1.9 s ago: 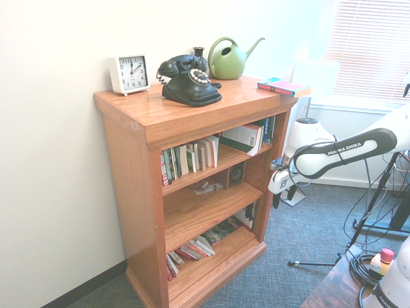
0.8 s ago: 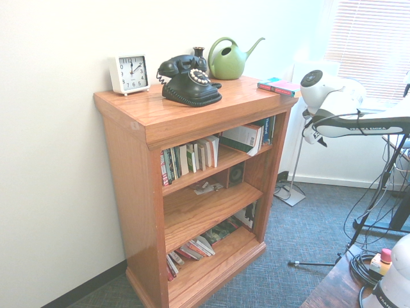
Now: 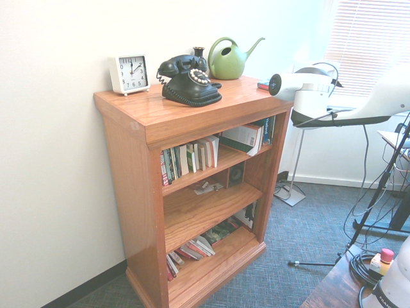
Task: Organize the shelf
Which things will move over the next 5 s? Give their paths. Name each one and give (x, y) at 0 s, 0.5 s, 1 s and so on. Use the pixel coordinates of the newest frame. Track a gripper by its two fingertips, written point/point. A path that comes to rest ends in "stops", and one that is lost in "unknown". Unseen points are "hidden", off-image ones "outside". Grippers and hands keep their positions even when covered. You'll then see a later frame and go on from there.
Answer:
teal and pink book: (284, 87) (284, 87) (284, 87) (284, 87) (284, 87) (284, 87) (284, 87) (284, 87) (284, 87) hidden (293, 87)
robot gripper: (334, 106)/(342, 87) (324, 101)/(329, 82) (312, 100)/(316, 81) (301, 99)/(304, 80) (298, 98)/(301, 79) (296, 96)/(299, 78) (296, 95)/(298, 82) (295, 93)/(297, 85) (295, 92)/(296, 86) (299, 85)/(301, 79) (298, 91)/(302, 86)

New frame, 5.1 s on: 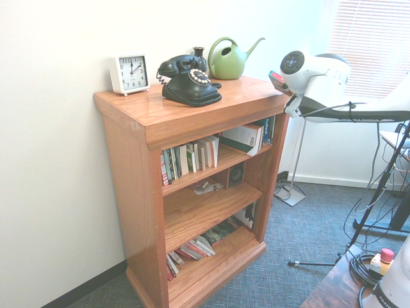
teal and pink book: (293, 87) (297, 114) (283, 127) (269, 141) (255, 155) (246, 154) (238, 154) (229, 154) (224, 152) (221, 150) (220, 150)
robot gripper: (297, 92)/(302, 88) (299, 117)/(304, 114) (284, 131)/(289, 127) (269, 144)/(274, 141) (254, 157)/(259, 154) (245, 157)/(250, 154) (236, 156)/(241, 153) (227, 156)/(233, 153) (222, 154)/(227, 151) (218, 153)/(225, 150) (217, 154)/(225, 150)

